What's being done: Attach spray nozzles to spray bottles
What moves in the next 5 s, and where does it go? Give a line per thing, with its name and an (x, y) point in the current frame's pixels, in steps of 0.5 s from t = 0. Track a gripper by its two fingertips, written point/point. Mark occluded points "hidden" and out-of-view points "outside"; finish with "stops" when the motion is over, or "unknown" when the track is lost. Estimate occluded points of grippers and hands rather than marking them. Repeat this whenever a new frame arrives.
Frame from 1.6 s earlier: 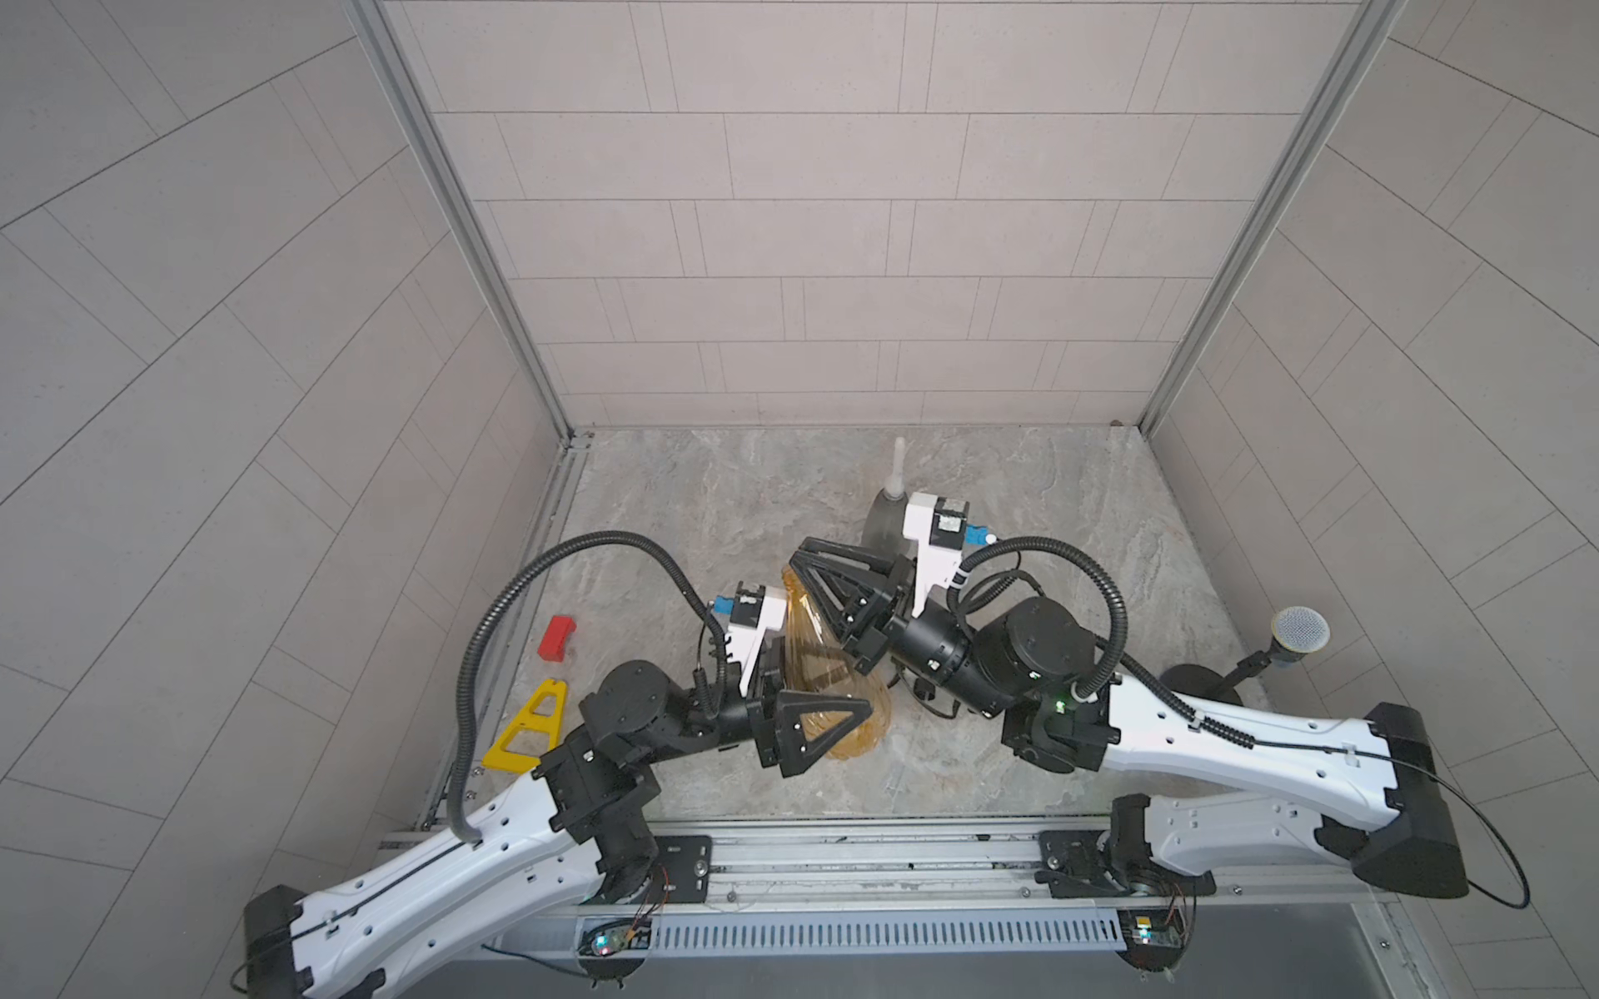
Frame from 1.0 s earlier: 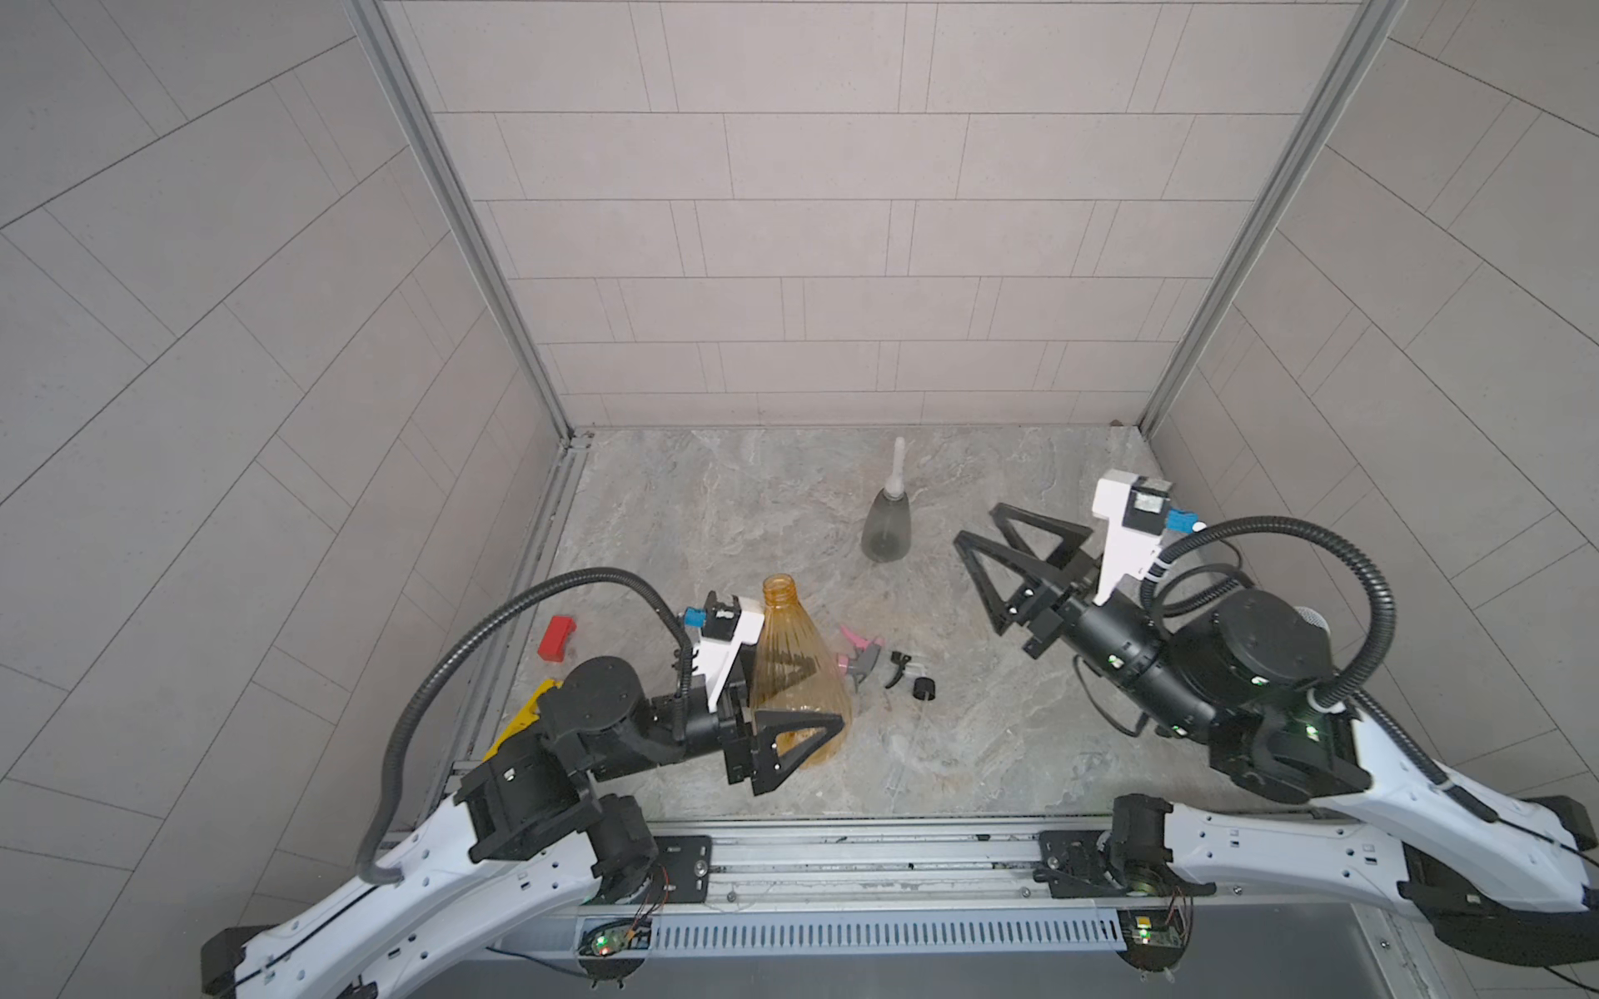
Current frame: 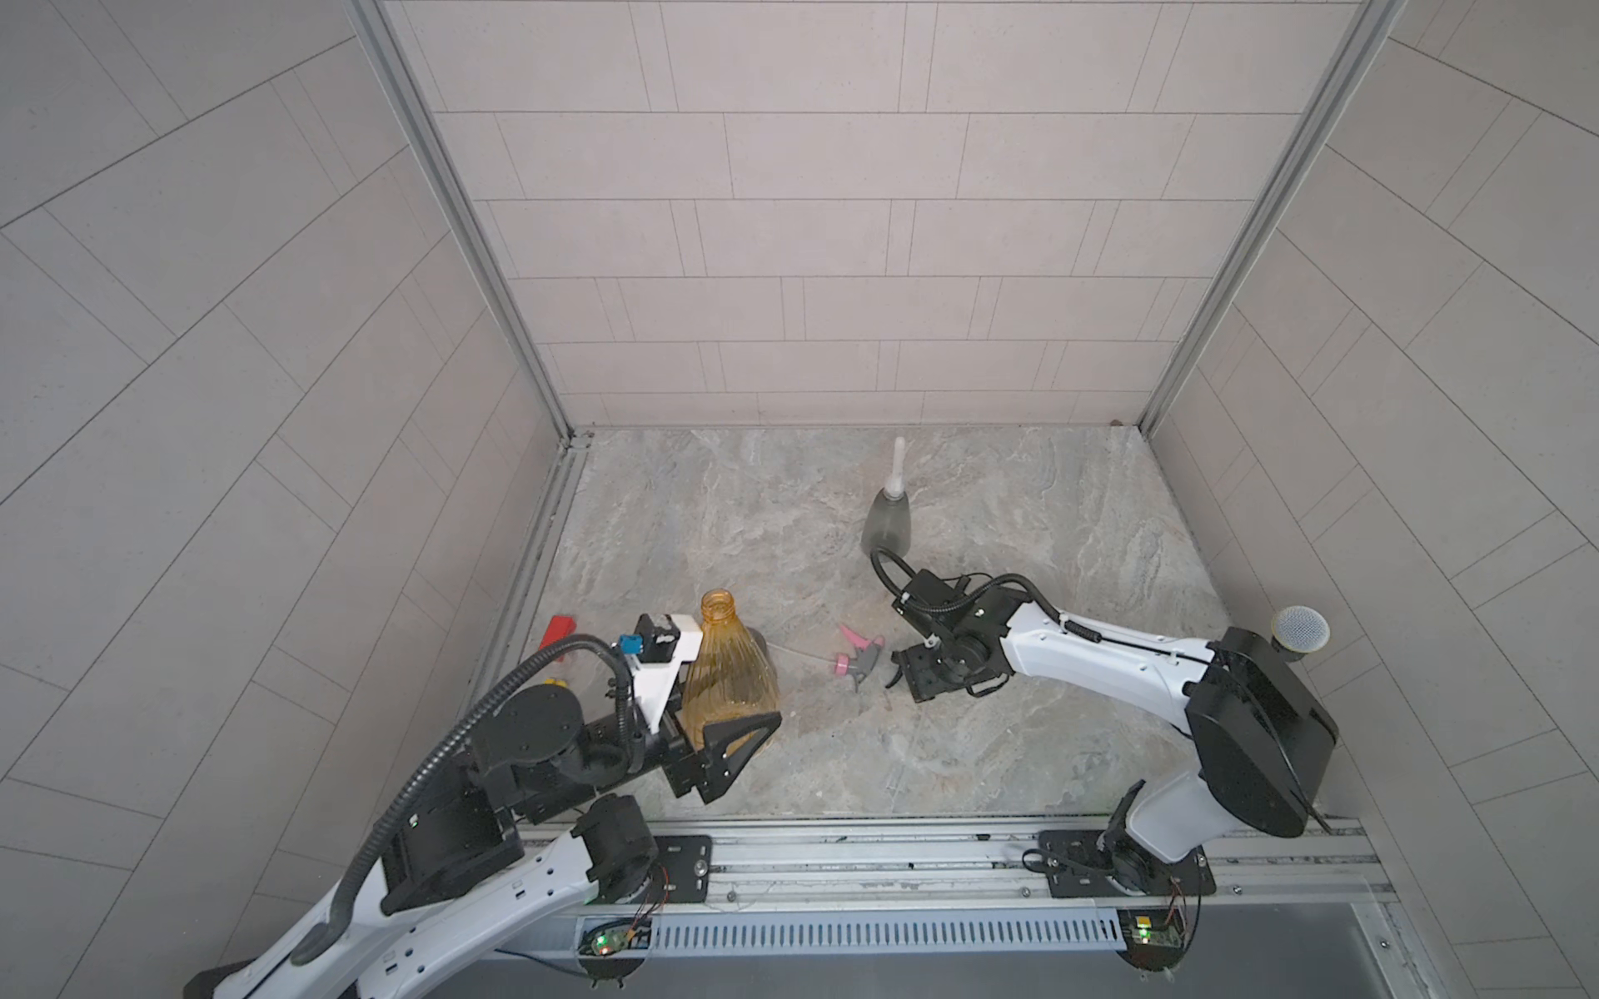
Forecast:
orange translucent spray bottle: (727, 679) (725, 686) (732, 688) (763, 695) (798, 712) (804, 723) (801, 725) (799, 717) (796, 706) stops
white and black spray nozzle: (912, 677) (912, 677) (915, 667) (942, 608) (954, 532) (910, 507) (897, 501) (845, 557) (819, 605) (813, 597) (807, 599)
left gripper: (782, 717)/(732, 654) (779, 725)/(730, 661) (784, 727)/(736, 663) (811, 737)/(769, 670) (839, 766)/(807, 688) (841, 785)/(816, 700) (837, 787)/(811, 700) (837, 778)/(808, 692) (839, 762)/(804, 682) stops
right gripper: (914, 697)/(919, 672) (914, 695)/(919, 675) (916, 684)/(920, 666) (939, 623)/(947, 601) (947, 548)/(964, 517) (901, 529)/(923, 485) (886, 521)/(911, 475) (842, 577)/(858, 534) (821, 625)/(832, 580) (813, 619)/(826, 574) (807, 619)/(819, 574)

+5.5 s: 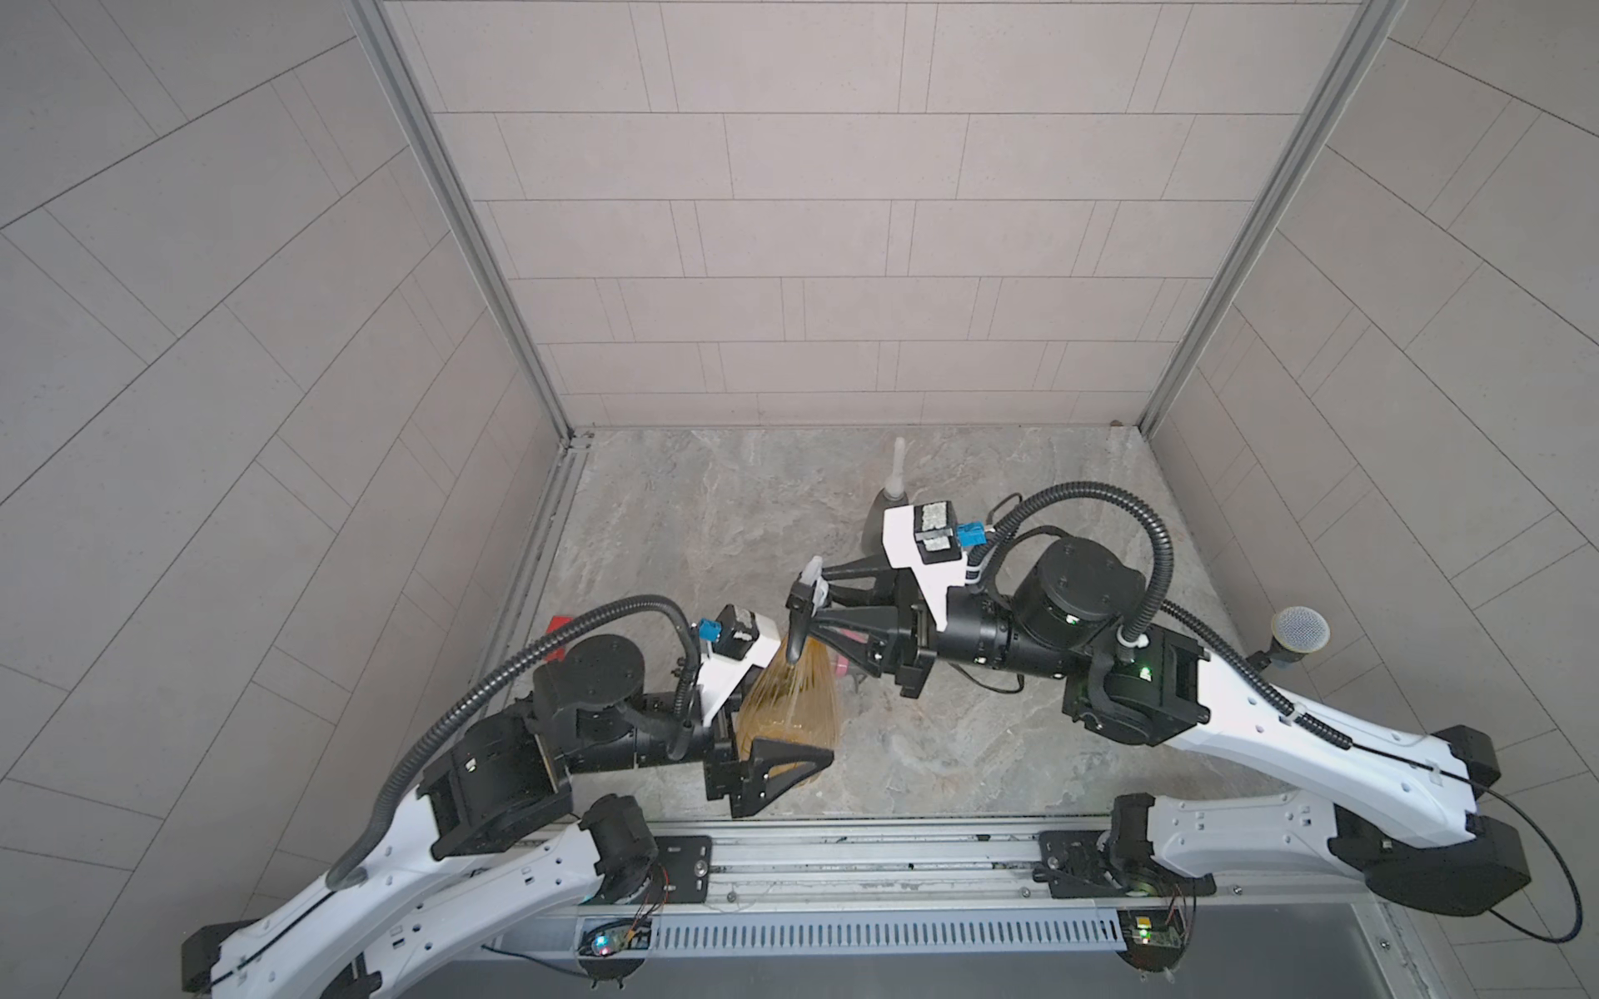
orange translucent spray bottle: (790, 702) (772, 689) (757, 681) (746, 679) (749, 689) (760, 704) (771, 717) (777, 719) (780, 719) (775, 707) (763, 697)
white and black spray nozzle: (807, 599) (789, 596) (770, 590) (741, 588) (735, 599) (747, 614) (759, 627) (767, 629) (770, 627) (780, 604) (767, 596)
left gripper: (835, 754)/(797, 677) (820, 736)/(776, 668) (808, 725)/(758, 661) (797, 719)/(745, 658) (797, 732)/(748, 666) (805, 757)/(763, 682) (813, 777)/(776, 695) (819, 777)/(784, 697) (822, 777)/(787, 697) (822, 762)/(777, 687) (814, 746)/(765, 677)
right gripper: (807, 619)/(819, 574) (786, 612)/(803, 574) (765, 605)/(793, 576) (740, 632)/(785, 595) (746, 648)/(788, 594) (774, 642)/(797, 572) (795, 642)/(801, 562) (787, 669)/(784, 597) (780, 657)/(784, 617) (775, 637)/(790, 602) (762, 627)/(783, 592)

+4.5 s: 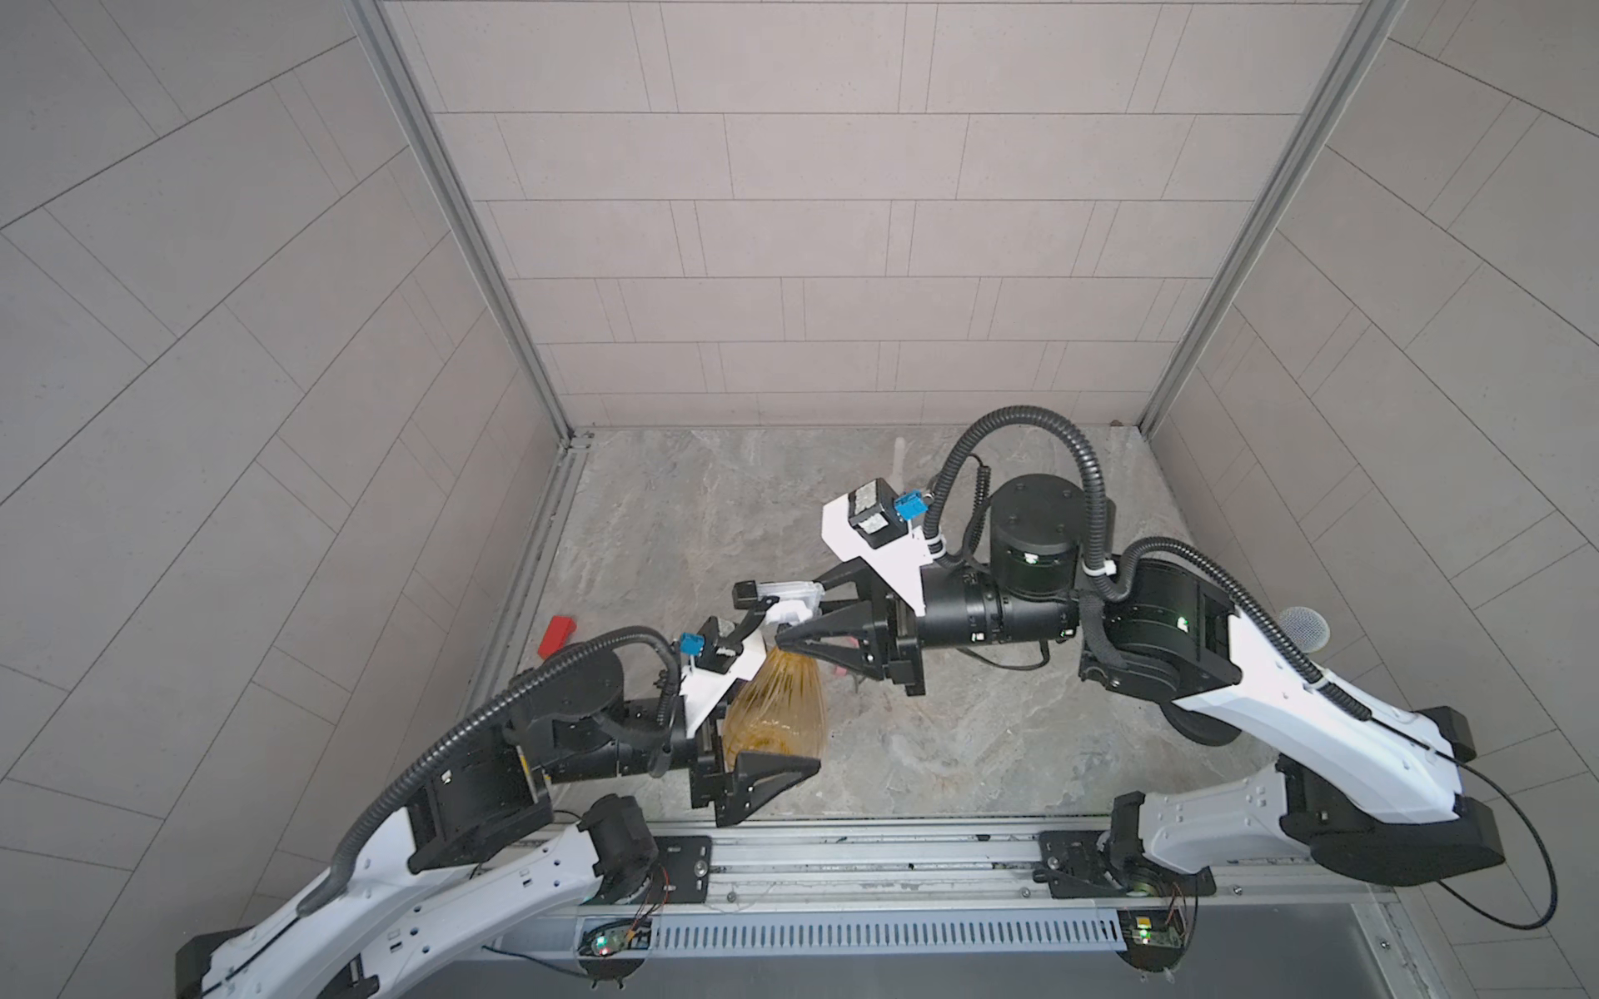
orange translucent spray bottle: (775, 707) (763, 697) (752, 686) (736, 675) (726, 672) (722, 672) (727, 664) (747, 682) (763, 700) (770, 702) (774, 726)
white and black spray nozzle: (780, 604) (767, 596) (756, 583) (739, 566) (728, 560) (738, 561) (747, 553) (760, 572) (783, 602) (783, 622) (777, 654)
left gripper: (822, 762)/(777, 687) (814, 746)/(765, 677) (805, 727)/(751, 665) (788, 710)/(731, 655) (775, 704)/(718, 653) (771, 700)/(713, 650) (781, 694)/(716, 643) (799, 729)/(747, 664) (812, 752)/(763, 680) (820, 753)/(771, 682) (818, 784)/(778, 703)
right gripper: (775, 637)/(790, 602) (762, 627)/(783, 592) (748, 614)/(776, 581) (726, 598)/(762, 573) (714, 593)/(753, 572) (702, 598)/(754, 573) (775, 653)/(822, 597) (907, 564)/(947, 509) (834, 611)/(854, 547) (824, 709)/(835, 622) (829, 723)/(828, 624)

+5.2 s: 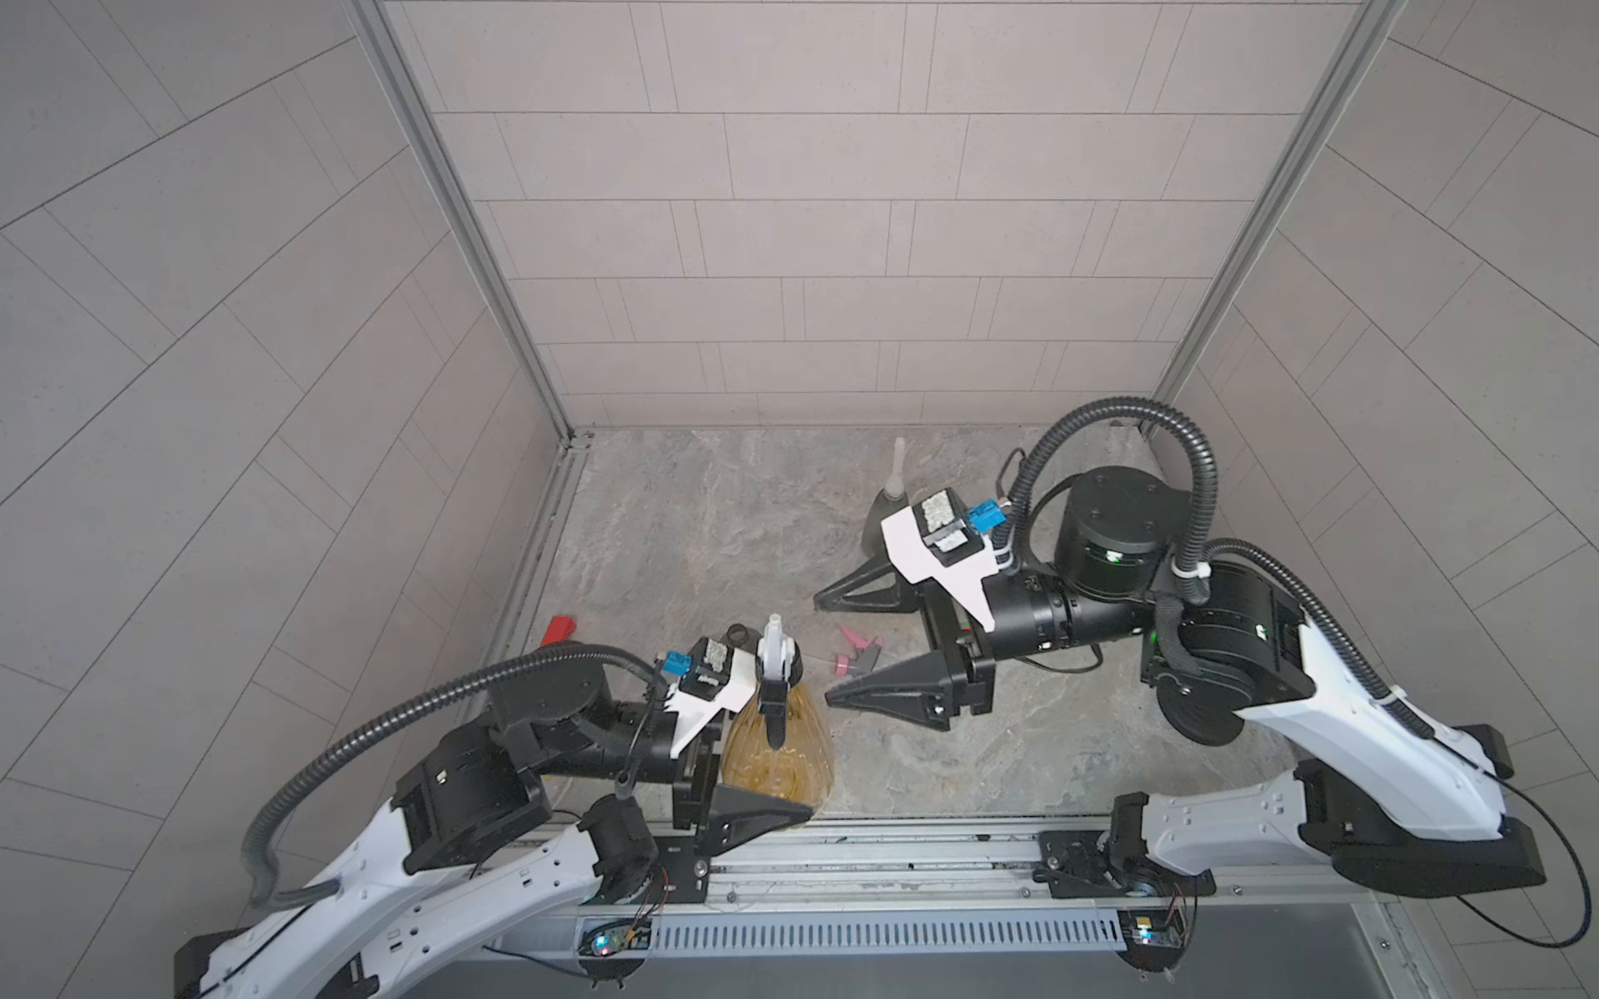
orange translucent spray bottle: (777, 744) (780, 747) (780, 747) (780, 747) (772, 730) (758, 697) (757, 686) (764, 701) (771, 717) (773, 720) (769, 701)
white and black spray nozzle: (777, 672) (784, 672) (782, 669) (777, 669) (756, 653) (739, 620) (744, 597) stops
left gripper: (815, 809)/(782, 719) (817, 812)/(784, 722) (817, 812)/(784, 722) (817, 812)/(784, 722) (815, 788)/(774, 707) (810, 741)/(756, 677) (808, 726)/(753, 666) (812, 751)/(761, 681) (815, 775)/(770, 697) (818, 779)/(773, 700) (819, 751)/(768, 681)
right gripper: (824, 697)/(815, 599) (795, 697)/(782, 617) (790, 684)/(787, 627) (782, 684)/(787, 627) (761, 672)/(776, 628) (744, 638)/(774, 603) (747, 623)/(779, 591) (754, 644)/(776, 601) (760, 664)/(774, 611) (761, 667)/(773, 614) (748, 648)/(775, 606)

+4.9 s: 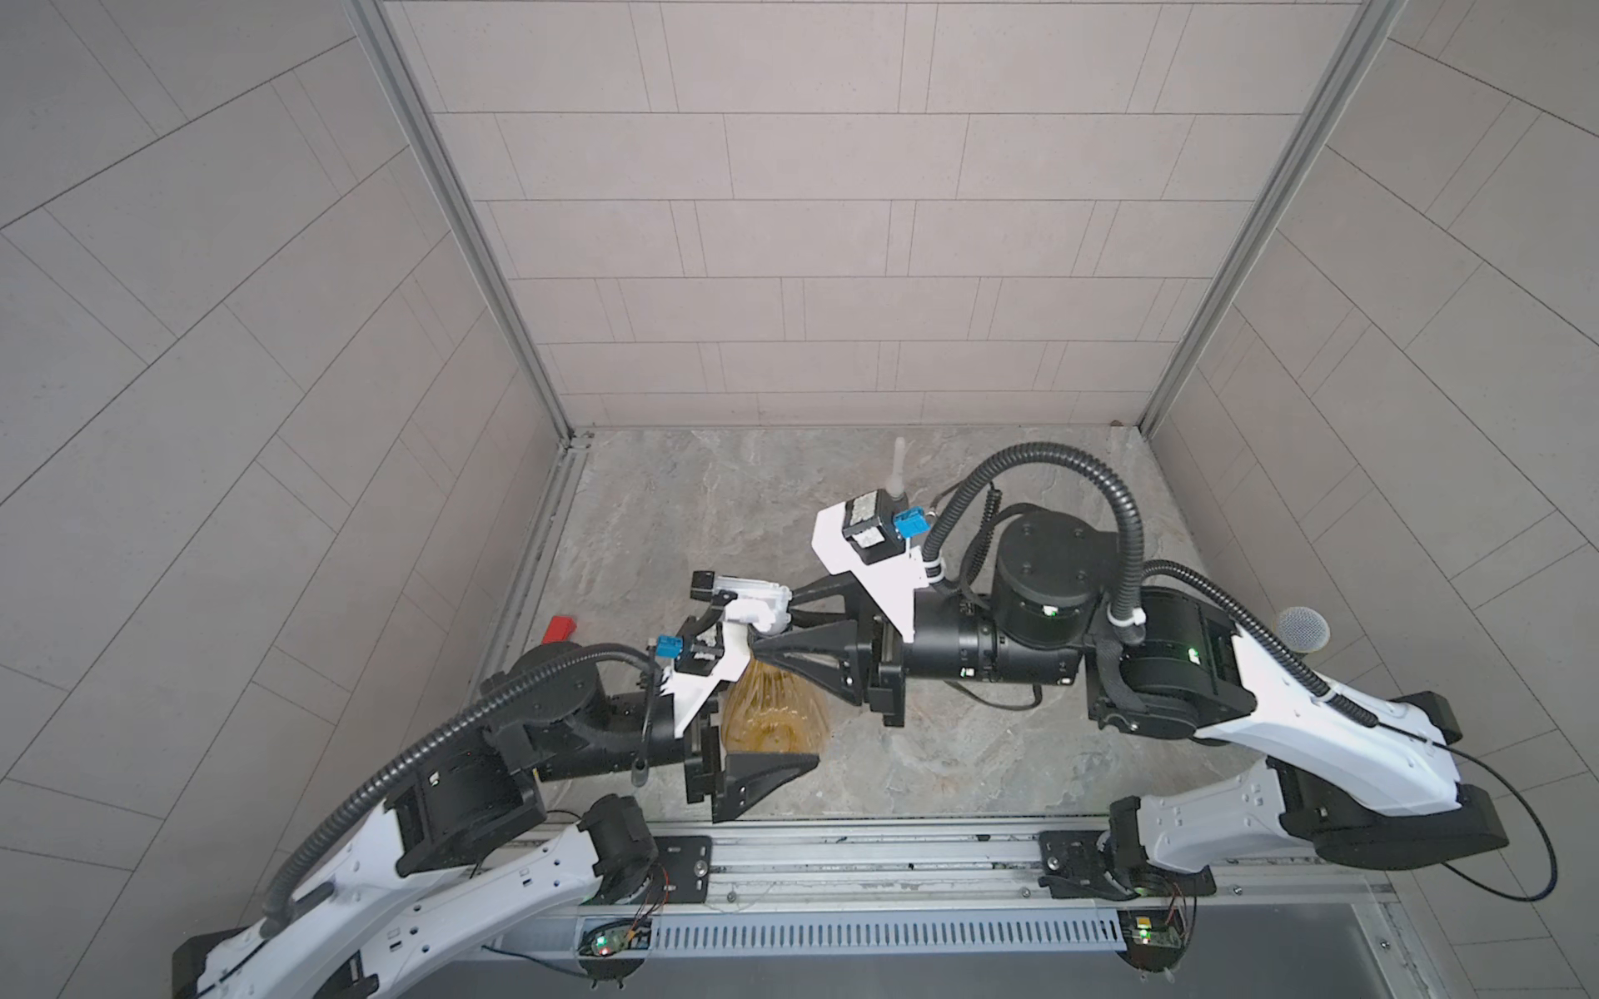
left gripper: (819, 757)/(770, 684) (815, 717)/(757, 659) (817, 752)/(767, 679) (822, 759)/(773, 687) (817, 714)/(757, 654) (819, 717)/(762, 657) (826, 753)/(780, 681) (828, 765)/(785, 689) (826, 747)/(776, 677) (823, 728)/(767, 666) (825, 732)/(772, 668)
right gripper: (752, 647)/(775, 607) (725, 657)/(780, 597) (782, 644)/(797, 564) (758, 647)/(779, 605) (742, 607)/(777, 582) (737, 689)/(791, 619) (782, 688)/(803, 611) (798, 673)/(806, 602) (780, 649)/(798, 597) (761, 625)/(790, 591) (781, 617)/(813, 563)

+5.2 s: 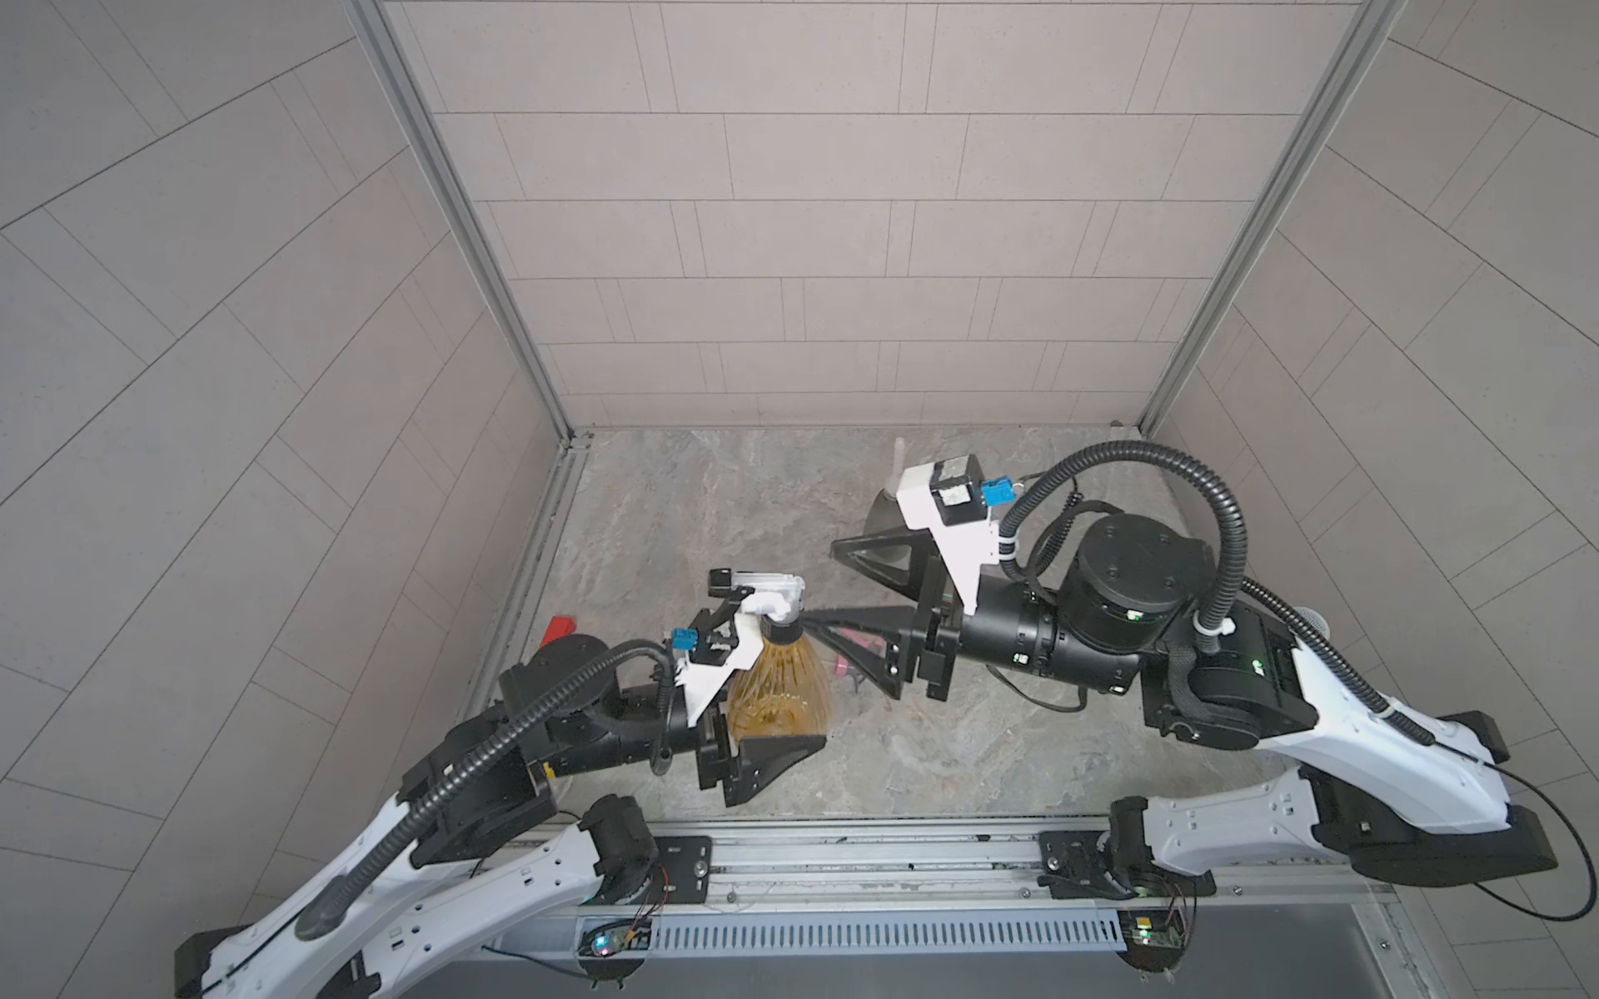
orange translucent spray bottle: (777, 692) (790, 712) (777, 682) (776, 681) (785, 707) (789, 719) (785, 714) (787, 733) (785, 725) stops
white and black spray nozzle: (760, 599) (782, 609) (772, 582) (781, 568) (801, 595) (799, 616) (772, 626) (772, 641) (768, 637) (759, 632) (757, 629)
left gripper: (827, 739)/(777, 672) (835, 767)/(795, 692) (832, 724)/(775, 662) (826, 727)/(774, 662) (828, 763)/(786, 687) (830, 778)/(793, 698) (829, 769)/(789, 693) (827, 793)/(795, 711) (829, 782)/(791, 703) stops
right gripper: (799, 617)/(832, 544) (767, 644)/(792, 604) (757, 604)/(792, 579) (816, 595)/(854, 542) (838, 623)/(863, 540) (817, 725)/(816, 621) (832, 789)/(823, 675) (783, 690)/(792, 610) (771, 675)/(790, 623) (770, 652)/(798, 610) (837, 634)/(849, 552)

